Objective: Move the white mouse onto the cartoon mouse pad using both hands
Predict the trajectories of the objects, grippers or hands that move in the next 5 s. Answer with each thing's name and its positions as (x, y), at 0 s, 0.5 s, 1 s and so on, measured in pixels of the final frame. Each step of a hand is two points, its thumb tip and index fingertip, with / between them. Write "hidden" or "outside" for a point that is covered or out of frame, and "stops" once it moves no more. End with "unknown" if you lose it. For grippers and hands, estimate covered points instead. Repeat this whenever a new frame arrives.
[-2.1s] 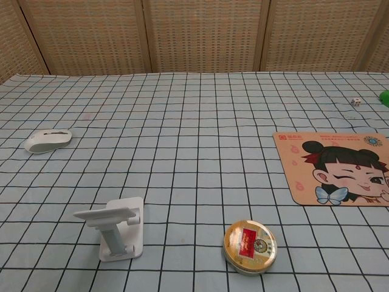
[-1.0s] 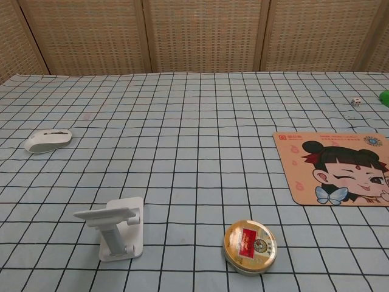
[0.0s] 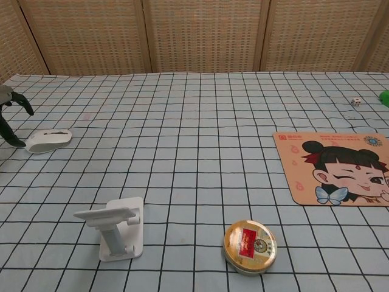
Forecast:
white computer mouse: (49, 141) (49, 141) (52, 137) (71, 117) (137, 101) (208, 108) (244, 129) (254, 140) stops
left robot hand: (25, 145)/(32, 114) (41, 153)/(48, 124) (52, 151)/(58, 125) (71, 132)/(78, 105) (136, 116)/(144, 89) (204, 124)/(215, 96) (239, 142)/(253, 110) (225, 137)/(240, 96) (163, 117)/(177, 64) (36, 103)/(48, 33) outside

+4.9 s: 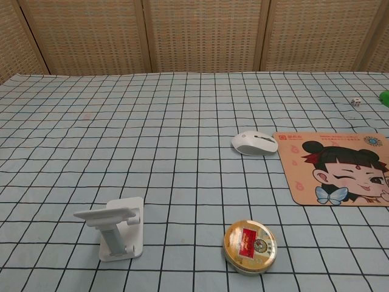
white computer mouse: (255, 143) (255, 143) (255, 143) (255, 143) (255, 143) (254, 142) (269, 133) (305, 127) (332, 145) (344, 160) (347, 160)
right robot hand: outside (305, 127)/(288, 63) (275, 146)/(262, 89) (267, 155)/(255, 102) (262, 160)/(250, 121) (260, 160)/(250, 129) (277, 149)/(265, 122) (316, 141)/(295, 115) (348, 157)/(317, 134) (362, 170)/(325, 151) (365, 168)/(326, 155)

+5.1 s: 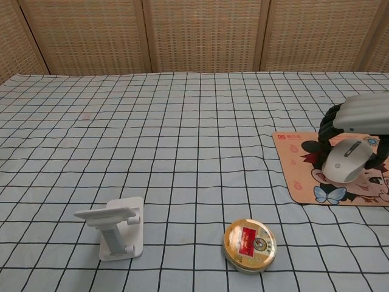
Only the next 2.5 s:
white computer mouse: (347, 161) (348, 158) (343, 159) (339, 158) (332, 167) (332, 167)
right robot hand: (366, 167)/(326, 156) (365, 165)/(327, 155) (360, 164)/(325, 154) (356, 162)/(319, 151) (352, 159)/(304, 144) (358, 132)/(314, 85)

